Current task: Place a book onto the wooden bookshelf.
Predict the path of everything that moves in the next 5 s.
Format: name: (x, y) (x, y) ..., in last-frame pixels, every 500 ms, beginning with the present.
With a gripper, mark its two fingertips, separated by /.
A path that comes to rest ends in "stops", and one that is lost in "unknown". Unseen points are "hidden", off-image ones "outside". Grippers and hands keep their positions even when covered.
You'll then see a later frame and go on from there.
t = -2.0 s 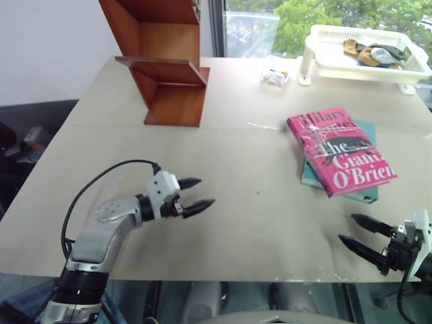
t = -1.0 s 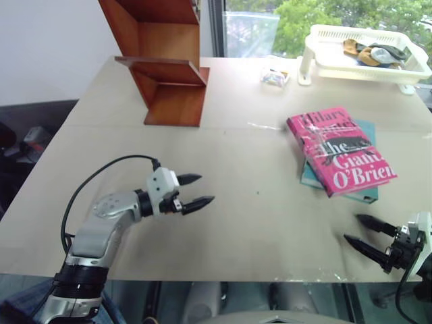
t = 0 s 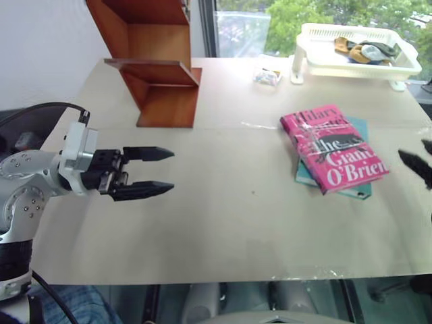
pink hardcover book: (332, 147) (326, 146) (319, 144) (314, 144) (310, 150) (309, 153) (316, 152) (322, 153) (320, 152) (314, 154) (300, 160)
teal hardcover book: (334, 154) (332, 153) (329, 152) (328, 152) (328, 153) (328, 153) (333, 154) (340, 157) (336, 155) (330, 155) (316, 158)
left gripper: (175, 154)/(175, 186) (172, 156)/(171, 187) (170, 158)/(169, 190) (169, 158)/(168, 190) (169, 157)/(169, 189) (175, 157)/(176, 186) (188, 156)/(191, 180) (223, 159)/(227, 176) (225, 150)/(226, 171) (204, 143)/(205, 170) (202, 152)/(206, 177)
right gripper: (398, 150)/(421, 140) (371, 137)/(392, 128) (341, 137)/(360, 128) (321, 138)/(338, 128) (320, 149)/(335, 136) (327, 158)/(340, 145) (344, 159)/(356, 147) (361, 174)/(373, 156) (370, 145)/(390, 141) (351, 143)/(369, 142) (343, 148)/(358, 142)

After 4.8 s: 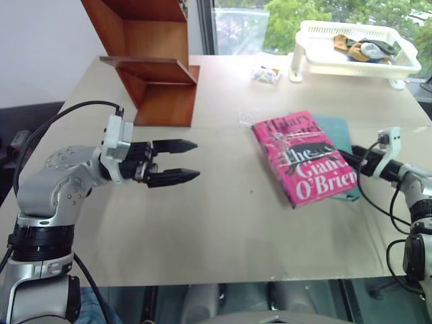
pink hardcover book: (304, 157) (295, 164) (286, 171) (288, 172) (288, 172) (289, 173) (279, 163) (276, 169) (273, 165) (274, 170) (274, 170)
teal hardcover book: (319, 156) (312, 160) (305, 164) (307, 165) (307, 165) (308, 165) (295, 160) (293, 162) stops
left gripper: (198, 146)/(200, 173) (208, 162)/(213, 184) (217, 178)/(226, 194) (245, 179)/(249, 179) (265, 187)/(270, 178) (273, 190)/(280, 184) (264, 183)/(268, 178) (260, 187)/(264, 182) (256, 183)/(260, 178) (255, 188)/(260, 174) (246, 177)/(246, 162)
right gripper: (337, 150)/(351, 146) (351, 144)/(369, 136) (366, 139)/(386, 126) (379, 233)/(388, 197) (380, 254)/(392, 216) (381, 254)/(395, 217) (379, 247)/(392, 211) (377, 245)/(390, 209) (377, 244)/(390, 208) (379, 243)/(392, 208) (386, 248)/(392, 207)

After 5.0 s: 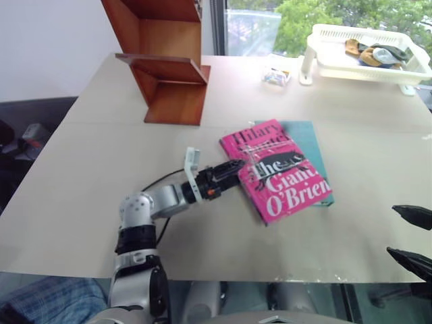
pink hardcover book: (274, 170) (274, 145) (274, 120) (269, 65) (189, 1) (201, 20) (170, 24) (161, 32) (151, 40) (156, 46) (161, 47)
left gripper: (246, 177)/(246, 162) (244, 152)/(245, 140) (243, 126)/(245, 118) (239, 72)/(242, 67) (196, 0)/(204, 0) (184, 16)/(187, 30) (165, 15)/(167, 31) (162, 16)/(160, 39) (159, 17)/(153, 47) (157, 19)/(156, 58) (173, 29)/(181, 78)
right gripper: (386, 248)/(392, 207) (391, 239)/(397, 199) (397, 229)/(401, 191) (407, 211)/(410, 176) (410, 187)/(410, 157) (405, 188)/(404, 159) (400, 186)/(400, 158) (414, 169)/(410, 144) (429, 151)/(420, 129) (431, 151)/(423, 128) (431, 157)/(423, 136)

